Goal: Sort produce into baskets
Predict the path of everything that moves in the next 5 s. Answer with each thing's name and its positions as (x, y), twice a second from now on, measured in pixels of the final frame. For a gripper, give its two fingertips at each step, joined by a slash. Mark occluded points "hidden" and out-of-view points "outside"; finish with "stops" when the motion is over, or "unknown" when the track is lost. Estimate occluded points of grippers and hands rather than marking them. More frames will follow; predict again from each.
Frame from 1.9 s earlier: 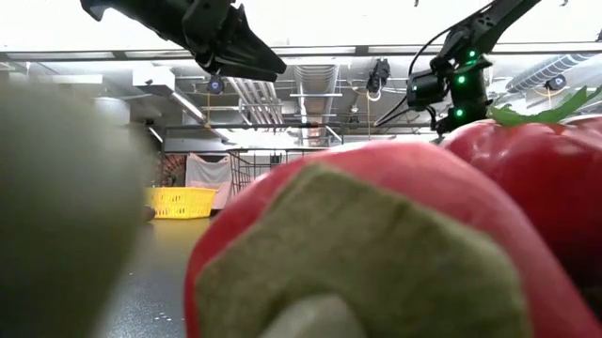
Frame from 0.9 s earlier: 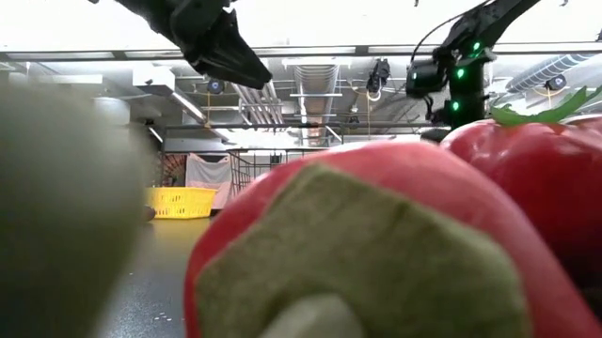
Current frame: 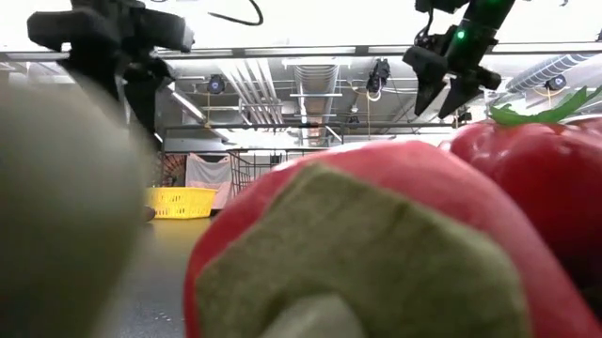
small green vegetable: hidden hidden hidden hidden hidden hidden hidden (181, 142) (179, 150) (171, 163) hidden
left gripper: (120, 130)/(153, 143) (80, 174)/(127, 177) (94, 188)/(136, 187) (97, 209)/(137, 206) (105, 216)/(134, 213) (112, 216)/(127, 214) (139, 189)/(150, 187) (179, 146)/(186, 144) (180, 153)/(183, 151) (175, 168)/(172, 165) (182, 147)/(176, 143)
right gripper: (417, 115)/(440, 118) (415, 115)/(438, 118) (415, 115)/(438, 118) (414, 115)/(436, 117) (414, 115)/(436, 117) (414, 115)/(436, 117) (414, 115)/(436, 117) (414, 115)/(436, 117) (414, 115)/(436, 117) (414, 115)/(436, 117) (411, 103)/(431, 109)

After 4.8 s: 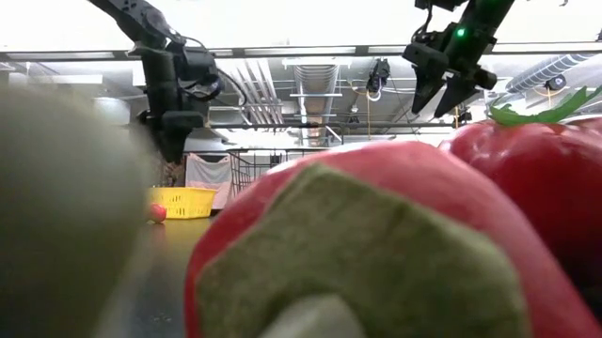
red tomato with green leaves: (538, 195) (538, 195) (538, 195) (538, 195) (538, 195) (538, 195) (535, 194) (531, 192) (479, 116) (391, 59) (322, 79)
left gripper: (176, 167)/(166, 164) (190, 117)/(191, 111) (196, 74)/(200, 69) (185, 49)/(189, 44) (173, 38)/(178, 33) (166, 31)/(169, 26) (167, 30)/(171, 25) (168, 29)/(172, 25) (170, 29)/(174, 24) (175, 29)/(178, 25) (182, 31)/(186, 27)
right gripper: (414, 115)/(436, 117) (406, 86)/(422, 97) (407, 64)/(416, 72) (398, 61)/(406, 65) (430, 92)/(444, 93) (495, 141)/(517, 136) (492, 169)/(554, 173) (490, 196)/(590, 210) (446, 111)/(522, 116) (383, 44)/(403, 42) (340, 71)/(315, 72)

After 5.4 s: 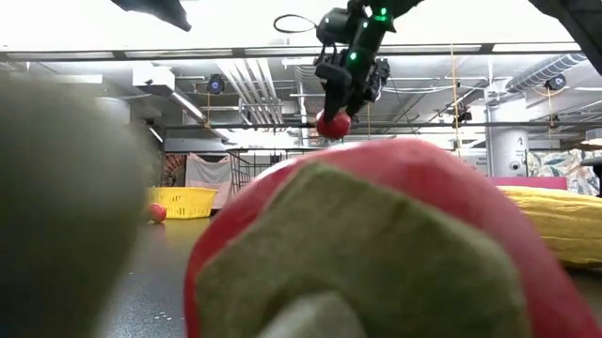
red tomato with green leaves: (333, 124) (324, 148) (328, 175) (326, 184) hidden hidden hidden hidden hidden hidden hidden
left gripper: (187, 32)/(191, 27) (192, 33)/(196, 28) (193, 34)/(197, 29) (193, 35)/(197, 30) (193, 35)/(197, 30) (193, 35)/(197, 30) (194, 37)/(198, 32) (198, 59)/(203, 54) (207, 66)/(212, 61) (215, 63)/(220, 57) (218, 64)/(223, 58)
right gripper: (346, 119)/(326, 122) (334, 144)/(319, 145) (338, 172)/(322, 173) (339, 180)/(318, 181) (343, 179)/(315, 180) (343, 140)/(323, 136) (367, 83)/(358, 64) (440, 86)/(436, 85) (546, 126)/(545, 132) outside outside

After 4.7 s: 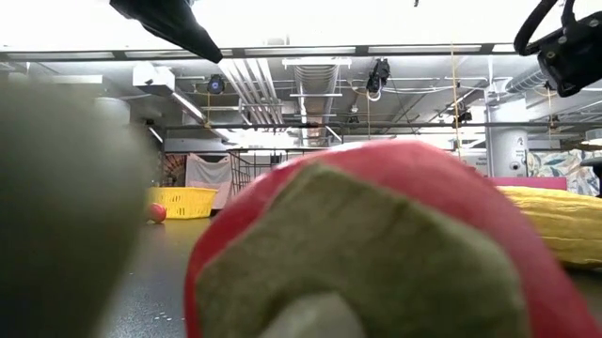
long red vegetable with green top: hidden hidden hidden (561, 140) (510, 138) (459, 136) (450, 150) (459, 167) hidden hidden hidden
right gripper: outside outside outside (574, 152)/(577, 152) (516, 146)/(513, 146) (459, 140)/(450, 140) (450, 150)/(438, 152) (463, 165)/(451, 167) (462, 166)/(443, 169) (463, 165)/(436, 169) (462, 164)/(436, 167)

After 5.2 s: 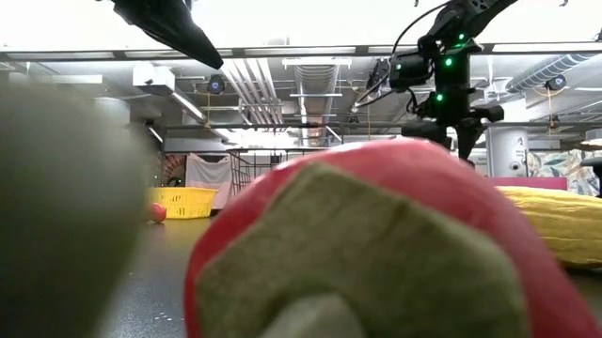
left gripper: (218, 69)/(223, 64) (226, 60)/(230, 54) (228, 58)/(231, 52) (228, 58)/(231, 52) (230, 55)/(234, 49) (236, 51)/(241, 45) (241, 53)/(245, 46) (243, 53)/(248, 46) (245, 53)/(250, 46) (245, 53)/(250, 46) (251, 50)/(255, 43)
right gripper: (462, 163)/(436, 166) (425, 120)/(407, 117) (418, 104)/(405, 94) (450, 131)/(438, 118) (525, 157)/(517, 149) (600, 164)/(600, 164) outside outside outside outside outside

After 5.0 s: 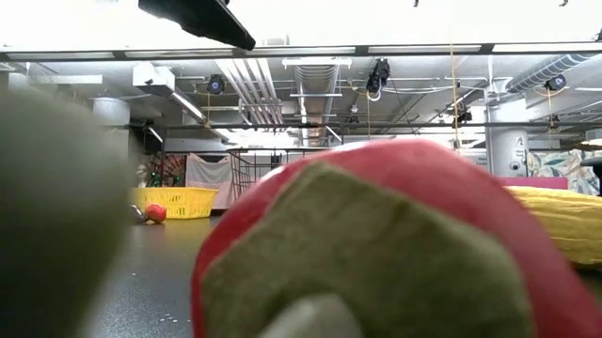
red chili pepper: hidden (442, 117) (331, 28) (301, 11) (298, 10) (296, 9) (275, 55) (225, 113) (178, 163) (174, 169) hidden
left gripper: (251, 50)/(255, 43) (274, 24)/(277, 15) (286, 31)/(285, 12) (296, 10)/(287, 2) (296, 2)/(289, 0) (293, 0)/(292, 0) (273, 44)/(275, 38) (227, 103)/(230, 98) (184, 156)/(187, 152) (180, 163)/(182, 160) (183, 176)/(172, 169)
right gripper: outside (459, 120)/(455, 131) (335, 34)/(333, 43) (302, 16)/(300, 24) (298, 15)/(297, 24) (296, 13)/(294, 23) (310, 8)/(314, 23) (318, 6)/(325, 23) (324, 4)/(331, 23) stops

